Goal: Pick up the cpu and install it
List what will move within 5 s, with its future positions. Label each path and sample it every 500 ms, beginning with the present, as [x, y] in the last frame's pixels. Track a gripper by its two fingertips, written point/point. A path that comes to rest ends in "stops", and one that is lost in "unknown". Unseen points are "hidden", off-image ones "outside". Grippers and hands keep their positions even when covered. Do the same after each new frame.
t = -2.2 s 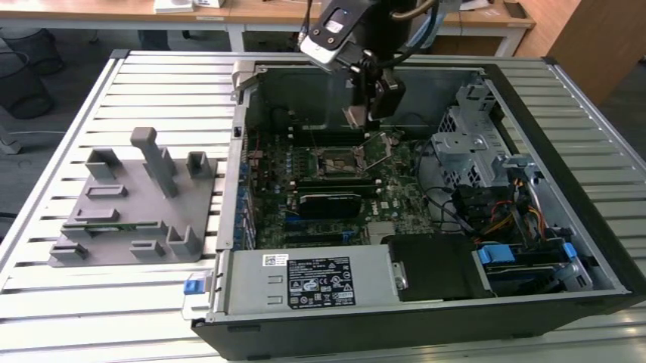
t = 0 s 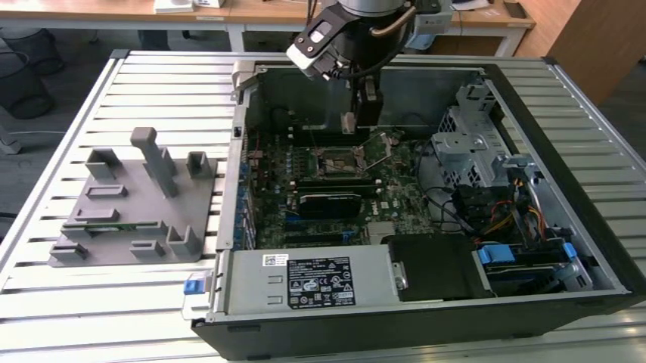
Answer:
silver square CPU: [354, 122] [353, 124] [352, 126] [351, 128] [350, 129] [349, 131] [347, 133] [346, 136] [345, 139] [344, 142] [342, 146]
gripper: [360, 140]/[357, 119] [359, 143]/[356, 123] [358, 145]/[355, 125] [357, 146]/[354, 126] [355, 148]/[352, 128] [353, 148]/[350, 128] [353, 150]/[348, 131] [351, 151]/[347, 132] [349, 154]/[346, 135] [348, 158]/[344, 139] [347, 161]/[343, 142]

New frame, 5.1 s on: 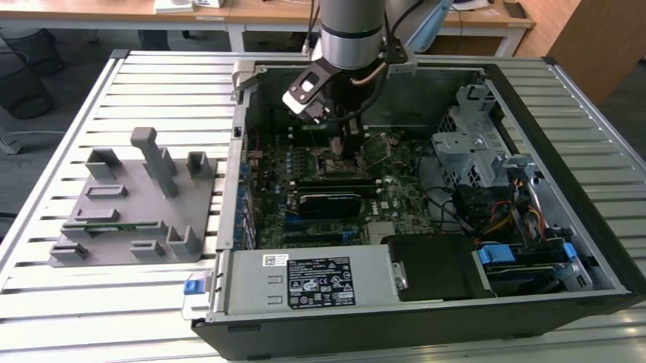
silver square CPU: [342, 146] [341, 150] [340, 152] [340, 154] [340, 155] stops
gripper: [346, 162]/[343, 143] [345, 165]/[341, 146] [343, 167]/[340, 149] [343, 168]/[340, 150] [342, 170]/[339, 152] [341, 172]/[338, 154] stops

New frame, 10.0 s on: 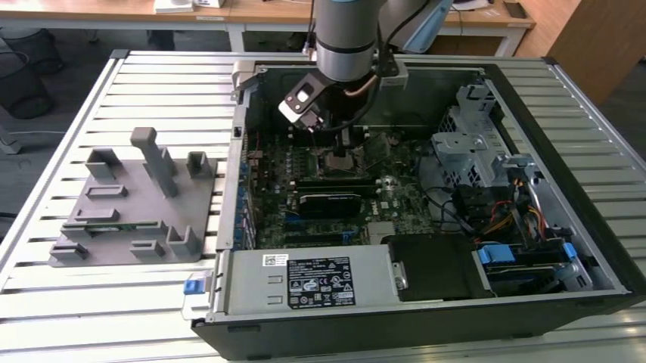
gripper: [339, 159]/[339, 159] [338, 157]/[338, 157] [338, 155]/[338, 155] [338, 151]/[338, 151] [339, 143]/[339, 143] [339, 138]/[339, 138] [339, 139]/[339, 139] [341, 142]/[341, 141] [351, 142]/[351, 142] [353, 139]/[353, 139] [358, 140]/[358, 139]

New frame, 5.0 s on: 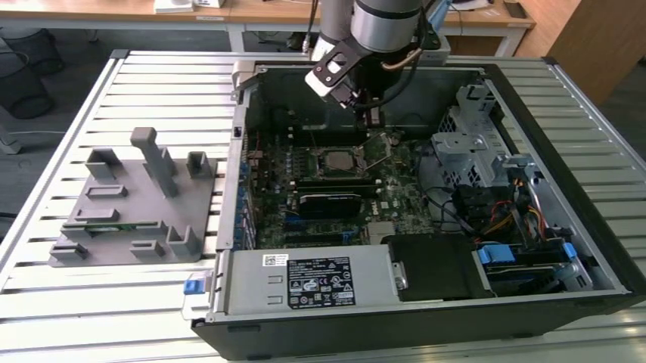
gripper: [358, 140]/[358, 139] [368, 140]/[368, 139] [371, 140]/[371, 140] [377, 141]/[376, 141] [383, 140]/[383, 139] [389, 140]/[389, 139] [393, 140]/[393, 139] [396, 141]/[396, 140] [397, 142]/[397, 142] [396, 146]/[396, 145] [394, 146]/[394, 146]

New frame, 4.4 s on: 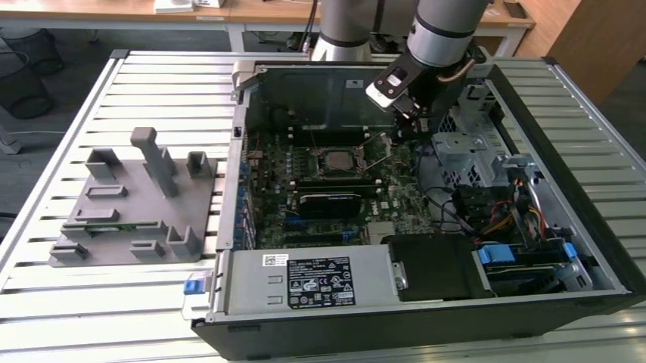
metal CPU socket load plate: [376, 150] [376, 150] [373, 150] [369, 148] [363, 147] [356, 150] [348, 154] [341, 158] stops
gripper: [396, 145]/[396, 145] [395, 146]/[395, 146] [391, 146]/[391, 146] [386, 145]/[386, 144] [378, 143]/[378, 143] [372, 143]/[372, 143] [367, 144]/[367, 144] [360, 144]/[360, 144] [351, 146]/[351, 145] [341, 147]/[341, 147] [338, 148]/[338, 148]

